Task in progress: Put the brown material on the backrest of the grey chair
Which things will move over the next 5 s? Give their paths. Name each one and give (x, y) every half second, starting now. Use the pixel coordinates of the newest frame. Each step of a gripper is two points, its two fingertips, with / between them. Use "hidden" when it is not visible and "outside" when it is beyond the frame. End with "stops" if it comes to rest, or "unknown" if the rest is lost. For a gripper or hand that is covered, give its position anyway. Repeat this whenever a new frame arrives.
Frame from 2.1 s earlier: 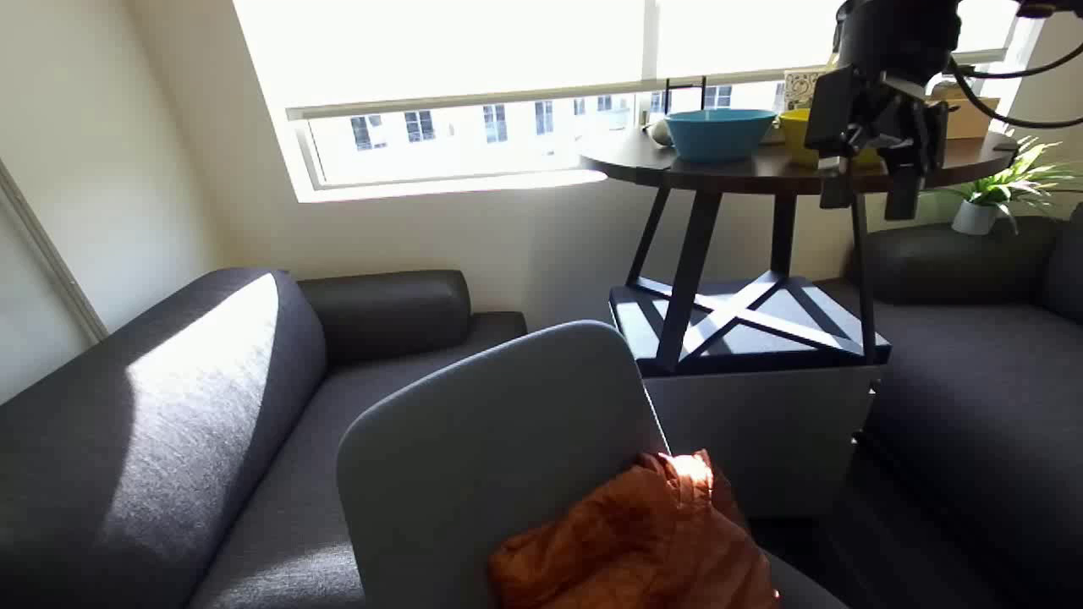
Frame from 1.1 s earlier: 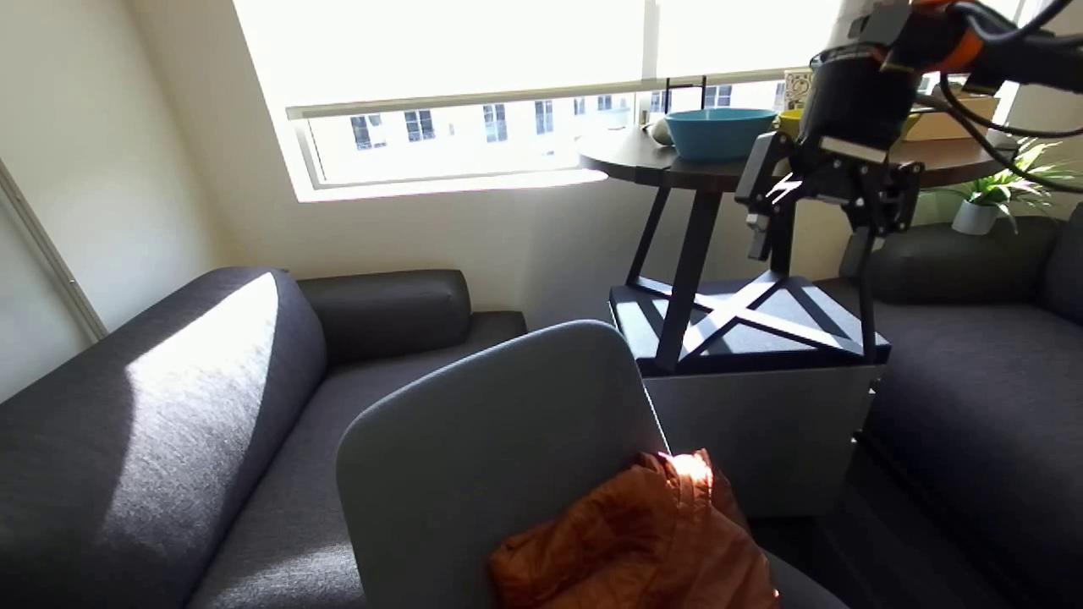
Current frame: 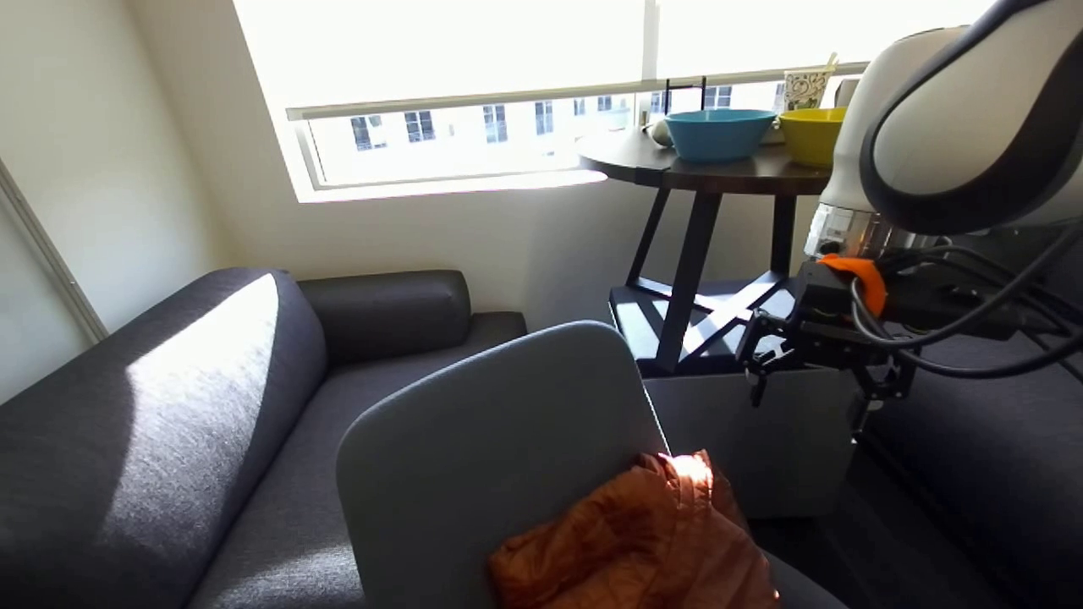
brown jacket: (636, 552) (636, 552) (636, 552) (636, 552) (636, 552) (636, 552) (636, 552) (636, 552) (635, 555) (630, 562) (620, 569)
gripper: (844, 422)/(756, 402) (696, 400)/(633, 361) (679, 452)/(621, 417) (714, 491)/(655, 459) (742, 480)/(684, 453) (741, 487)/(690, 462) (732, 484)/(688, 458) (706, 484)/(689, 472) (687, 466)/(686, 466) (647, 474)/(645, 473) (640, 480)/(638, 480)

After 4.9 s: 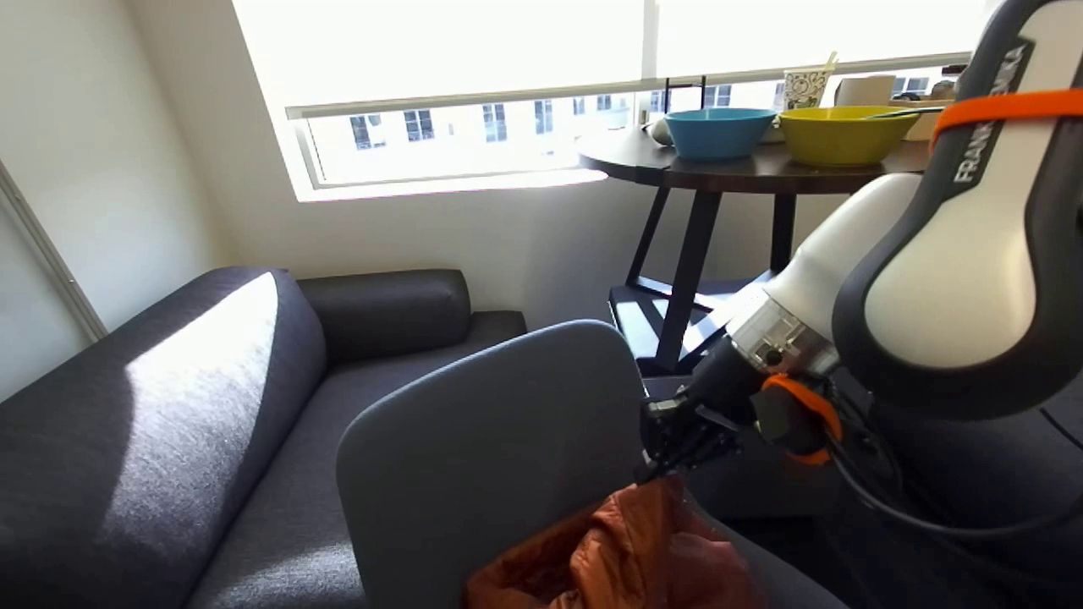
brown jacket: (621, 572) (616, 551) (613, 538) (613, 471) (590, 367) (577, 311) (573, 283) (572, 223) (521, 181) (445, 153) (465, 139)
gripper: (640, 483)/(638, 482) (632, 401)/(631, 401) (635, 373)/(633, 373) (594, 202)/(593, 202) (545, 2)/(543, 2) outside outside outside outside outside outside

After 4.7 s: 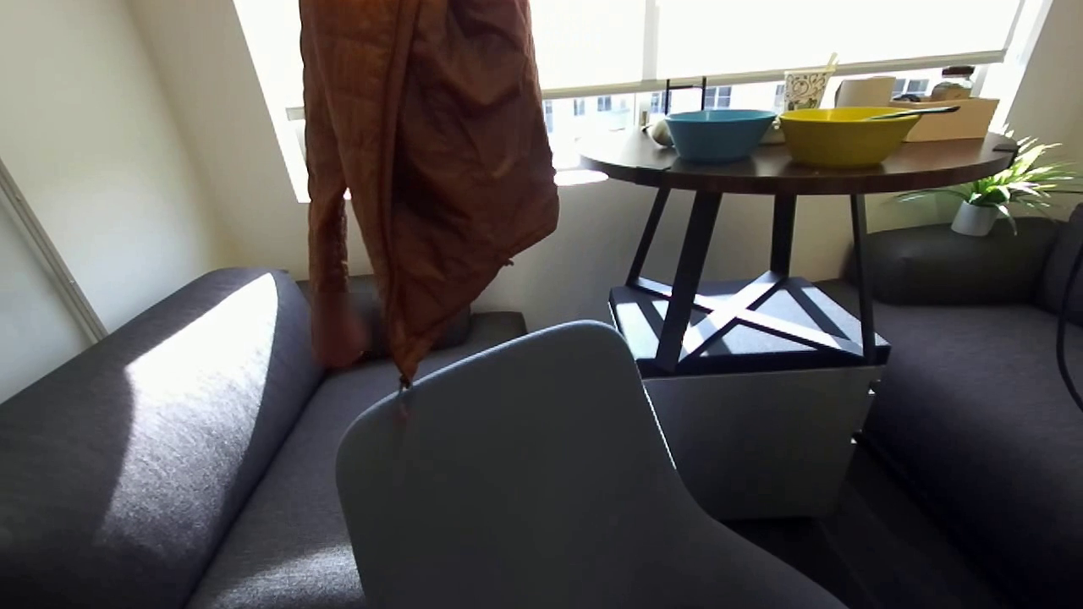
brown jacket: (425, 144) (499, 134) (496, 157) (491, 190) (504, 210) (518, 229) (519, 256) (536, 281) (539, 295) (517, 325) (514, 386)
gripper: outside outside outside outside outside outside outside outside outside outside (361, 128)/(359, 129)

